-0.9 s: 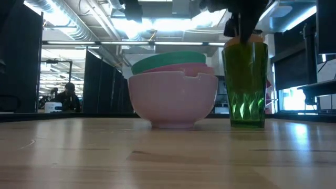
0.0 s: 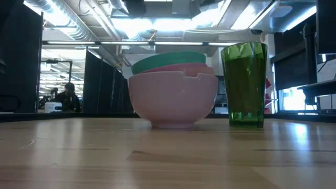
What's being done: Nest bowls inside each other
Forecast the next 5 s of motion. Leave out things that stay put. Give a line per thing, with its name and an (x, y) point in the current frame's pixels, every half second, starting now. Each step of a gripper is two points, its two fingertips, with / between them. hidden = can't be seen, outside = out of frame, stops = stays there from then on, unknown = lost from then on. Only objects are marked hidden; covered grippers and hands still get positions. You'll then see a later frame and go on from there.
robot's left gripper: (142, 17)/(142, 15) outside outside outside outside outside outside outside outside outside (101, 6)/(101, 6)
robot's right gripper: outside outside outside outside (286, 9)/(286, 9) (272, 12)/(272, 12) (272, 26)/(272, 26) (273, 28)/(273, 28) (273, 43)/(273, 44) (272, 46)/(272, 46) (272, 46)/(272, 47)

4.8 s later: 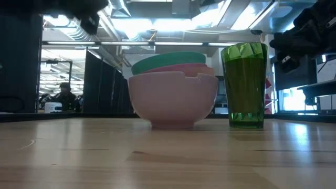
robot's left gripper: (107, 2)/(107, 2) (93, 8)/(93, 8) (83, 10)/(83, 10) (85, 27)/(85, 27) (86, 44)/(86, 44) stops

